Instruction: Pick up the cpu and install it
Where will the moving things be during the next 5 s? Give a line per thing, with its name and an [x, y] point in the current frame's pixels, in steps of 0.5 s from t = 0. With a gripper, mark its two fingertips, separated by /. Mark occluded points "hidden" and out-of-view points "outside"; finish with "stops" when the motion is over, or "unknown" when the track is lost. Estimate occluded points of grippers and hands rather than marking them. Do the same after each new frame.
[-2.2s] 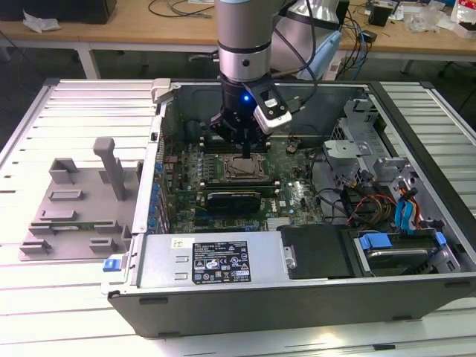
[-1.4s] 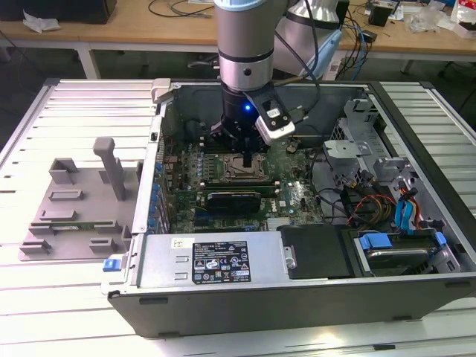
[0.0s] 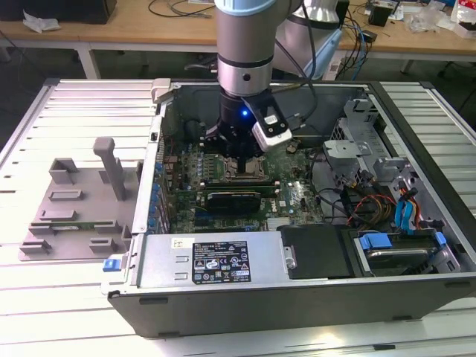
gripper: [242, 171]/[241, 171] [237, 174]/[236, 174] [234, 175]/[234, 175] [233, 179]/[233, 179] [233, 178]/[233, 178] [232, 179]/[232, 179] [231, 179]/[230, 179] stops

